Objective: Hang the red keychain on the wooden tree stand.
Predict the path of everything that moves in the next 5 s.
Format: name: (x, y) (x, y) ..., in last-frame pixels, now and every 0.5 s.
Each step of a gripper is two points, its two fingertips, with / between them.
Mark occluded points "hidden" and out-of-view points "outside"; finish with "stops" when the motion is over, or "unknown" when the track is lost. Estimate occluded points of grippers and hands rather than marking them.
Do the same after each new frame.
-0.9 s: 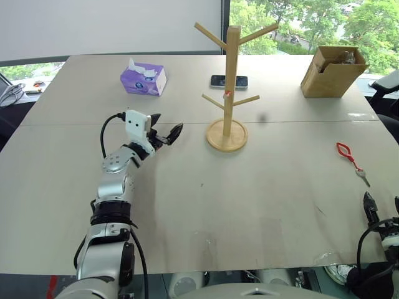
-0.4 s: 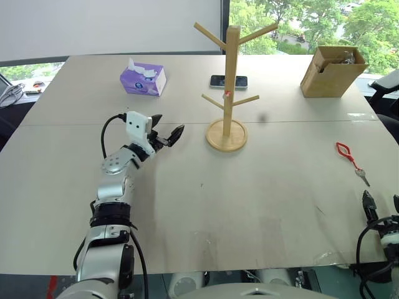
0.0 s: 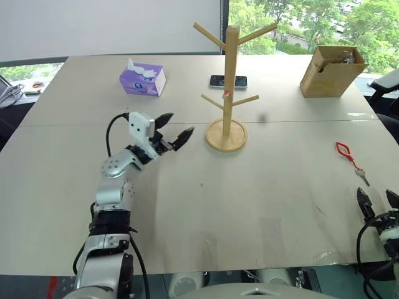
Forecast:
red keychain with key: (353, 163) (353, 163) (353, 163) (346, 160) (332, 146) (277, 101) (246, 96) (235, 102) (223, 105) (224, 106) (226, 107)
left gripper: (174, 113)/(194, 127) (232, 161)/(238, 198) (236, 165)/(241, 203) (234, 167)/(240, 204) (226, 149)/(238, 181) (205, 117)/(221, 144) (195, 102)/(213, 127) (195, 102)/(214, 128) (191, 100)/(212, 124) (165, 108)/(192, 120) (140, 118)/(170, 121)
right gripper: (359, 187)/(387, 189) (340, 153)/(363, 148) (334, 154)/(355, 153) (340, 155)/(345, 154) (327, 143)/(331, 140) (277, 104)/(280, 99) (246, 98)/(249, 92) (234, 103)/(238, 98) (236, 110)/(248, 94) (272, 126)/(292, 114) (295, 131)/(318, 128)

